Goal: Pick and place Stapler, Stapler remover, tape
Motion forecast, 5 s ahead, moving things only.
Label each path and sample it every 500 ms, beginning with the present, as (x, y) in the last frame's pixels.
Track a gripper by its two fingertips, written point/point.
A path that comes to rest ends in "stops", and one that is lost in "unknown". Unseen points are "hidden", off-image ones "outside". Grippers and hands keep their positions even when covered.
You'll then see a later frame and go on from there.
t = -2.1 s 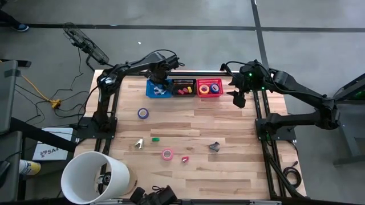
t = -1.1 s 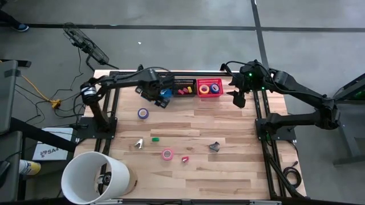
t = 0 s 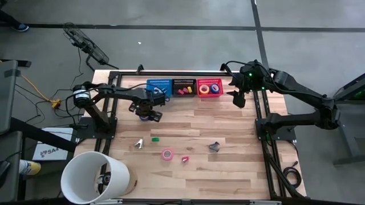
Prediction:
blue tape roll: (144, 116) (149, 115) (181, 95) (188, 90) (195, 85) (197, 83) (197, 82) (199, 80) (206, 75) (209, 77) (206, 82)
robot's left gripper: (144, 117)/(149, 119) (153, 116)/(154, 117) (183, 98)/(183, 99) (197, 92)/(197, 93) (198, 87)/(198, 89) (198, 88)/(197, 89) (198, 87)/(198, 89) (199, 83)/(198, 90) (189, 75)/(190, 83) (186, 75)/(188, 83) (185, 77)/(187, 84)
robot's right gripper: (227, 93)/(228, 86) (226, 92)/(228, 84) (221, 89)/(223, 81) (214, 82)/(215, 73) (203, 82)/(203, 73) (197, 82)/(198, 74) (198, 78)/(198, 77) (199, 76)/(199, 75) (211, 72)/(212, 71) (210, 77)/(210, 76) (207, 85)/(208, 84)

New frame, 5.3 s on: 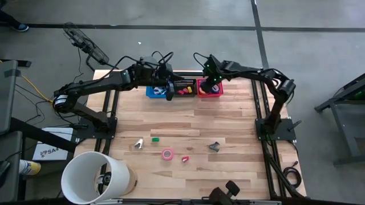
robot's left gripper: (184, 79)/(186, 86) (184, 79)/(186, 86) (184, 79)/(186, 86) (184, 79)/(186, 86) (184, 79)/(186, 86) (184, 79)/(186, 86) (183, 81)/(186, 88) (174, 91)/(177, 97) (167, 103)/(172, 109) (166, 123)/(168, 130) (164, 138)/(166, 145)
robot's right gripper: (208, 83)/(209, 82) (207, 82)/(208, 82) (207, 84)/(208, 84) (207, 84)/(208, 84) (207, 85)/(208, 84) (206, 86)/(208, 84) (208, 83)/(211, 80) (213, 77)/(217, 74) (221, 74)/(225, 69) (224, 78)/(227, 73) (224, 79)/(227, 74)

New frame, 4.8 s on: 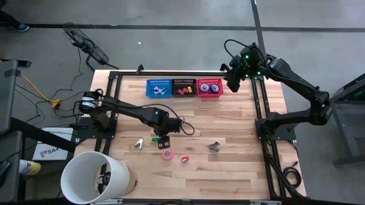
pink tape roll: (167, 154) (167, 154) (167, 154) (166, 154) (169, 148) (184, 121) (197, 81) (205, 72) (207, 71) (209, 72) (212, 73)
robot's left gripper: (165, 132)/(166, 140) (164, 146)/(168, 153) (165, 143)/(168, 151) (164, 143)/(165, 150) (166, 143)/(166, 144) (182, 115)/(182, 116) (192, 73)/(193, 75) (202, 66)/(203, 67) (204, 64)/(205, 65) (207, 65)/(208, 66) (212, 64)/(212, 65)
robot's right gripper: (224, 79)/(226, 74) (224, 79)/(226, 74) (223, 80)/(225, 76) (222, 82)/(224, 77) (220, 86)/(222, 82) (217, 83)/(218, 78) (214, 85)/(213, 79) (210, 80)/(209, 74) (209, 77)/(209, 71) (211, 84)/(209, 78) (212, 84)/(210, 80)

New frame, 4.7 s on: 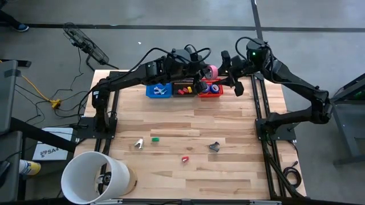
pink tape roll: (211, 72) (213, 73) (213, 74) (213, 72) (211, 70) (210, 76) hidden hidden hidden (214, 87) (214, 87)
robot's left gripper: (209, 64)/(210, 66) (212, 65)/(212, 66) (211, 64)/(214, 70) (199, 60)/(204, 69) (186, 61)/(191, 70) (181, 63)/(186, 72) stops
robot's right gripper: (212, 85)/(209, 79) (211, 83)/(211, 81) (211, 82)/(210, 81) (209, 80)/(209, 78) (207, 76)/(207, 75) (206, 81)/(206, 81) (209, 85)/(210, 84) (211, 86)/(212, 86) (211, 90)/(212, 89) (210, 89)/(212, 88) (212, 84)/(216, 82)

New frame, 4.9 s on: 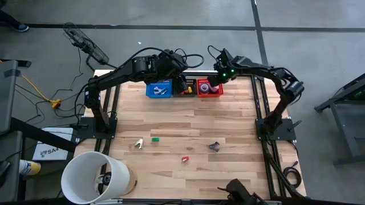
robot's left gripper: (181, 64)/(186, 73) (179, 65)/(184, 74) (176, 67)/(183, 75) (174, 72)/(181, 79) (172, 81)/(178, 88) (171, 88)/(176, 95) stops
robot's right gripper: (210, 85)/(214, 84) (215, 80)/(219, 78) (215, 88)/(216, 83) (217, 107)/(215, 100) (215, 125)/(213, 114) (216, 142)/(214, 131) (215, 150)/(214, 138) stops

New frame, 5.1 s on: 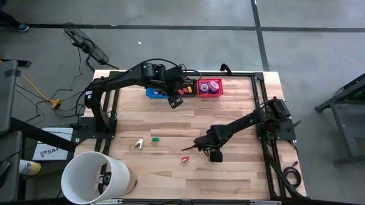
dark grey staple remover: hidden hidden hidden hidden hidden (209, 103) (204, 97) (202, 93) (201, 91) stops
robot's left gripper: (172, 88)/(176, 96) (172, 88)/(176, 96) (172, 88)/(176, 96) (172, 88)/(176, 96) (173, 87)/(177, 95) (189, 85)/(191, 93) (201, 83)/(202, 93) (203, 85)/(204, 95) (203, 82)/(205, 91) (203, 82)/(204, 91) (203, 86)/(204, 89)
robot's right gripper: (216, 152)/(216, 140) (219, 150)/(218, 140) (218, 147)/(218, 143) (218, 145)/(218, 142) (215, 130)/(215, 126) (211, 110)/(212, 107) (209, 99)/(210, 96) (205, 94)/(206, 90) stops

